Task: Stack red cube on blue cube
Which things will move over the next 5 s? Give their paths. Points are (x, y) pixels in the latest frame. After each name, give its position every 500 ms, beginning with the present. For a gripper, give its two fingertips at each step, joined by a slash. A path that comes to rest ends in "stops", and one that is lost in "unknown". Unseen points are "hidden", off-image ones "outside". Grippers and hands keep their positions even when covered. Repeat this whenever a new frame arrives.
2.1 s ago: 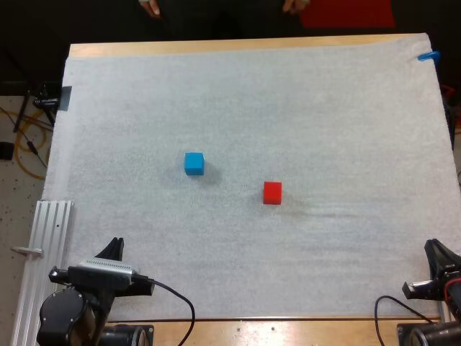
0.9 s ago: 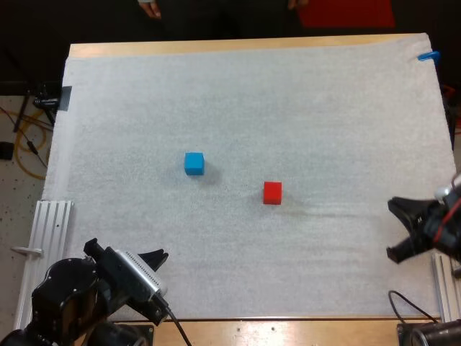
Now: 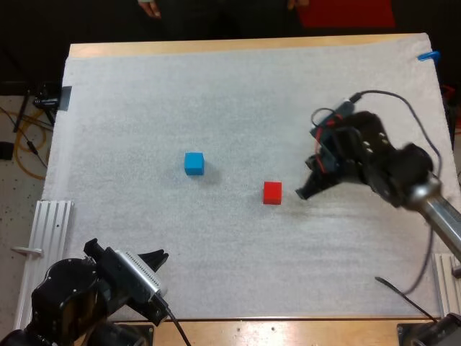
red cube: (272, 192) (272, 192) (272, 192) (272, 192) (272, 192) (269, 181) hidden hidden hidden hidden hidden
robot's right gripper: (310, 159)/(310, 158) (281, 160)/(281, 159) (271, 182)/(271, 182) (268, 189)/(279, 167) (263, 199)/(280, 170) (268, 195)/(280, 175) (242, 149)/(256, 127) (194, 143)/(205, 119) (189, 150)/(199, 128) (187, 156)/(196, 134) (187, 160)/(196, 139)

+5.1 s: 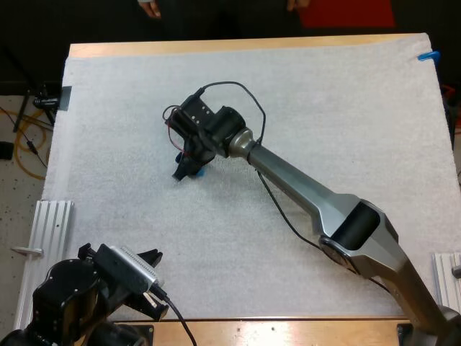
robot's left gripper: (157, 255)/(157, 255) (157, 255)/(157, 255) (157, 255)/(157, 255) (157, 255)/(157, 255) (149, 243)/(149, 243) (143, 179)/(143, 179) (121, 163)/(121, 163) (121, 165)/(121, 165) (111, 215)/(111, 215) (102, 264)/(102, 264) (112, 254)/(112, 254)
robot's right gripper: (186, 162)/(195, 141) (186, 162)/(195, 140) (186, 160)/(196, 136) (186, 161)/(197, 134) (182, 134)/(198, 106) (252, 53)/(279, 28) (355, 35)/(392, 16) (427, 109)/outside (437, 193)/outside (438, 231)/outside (417, 237)/(460, 225)

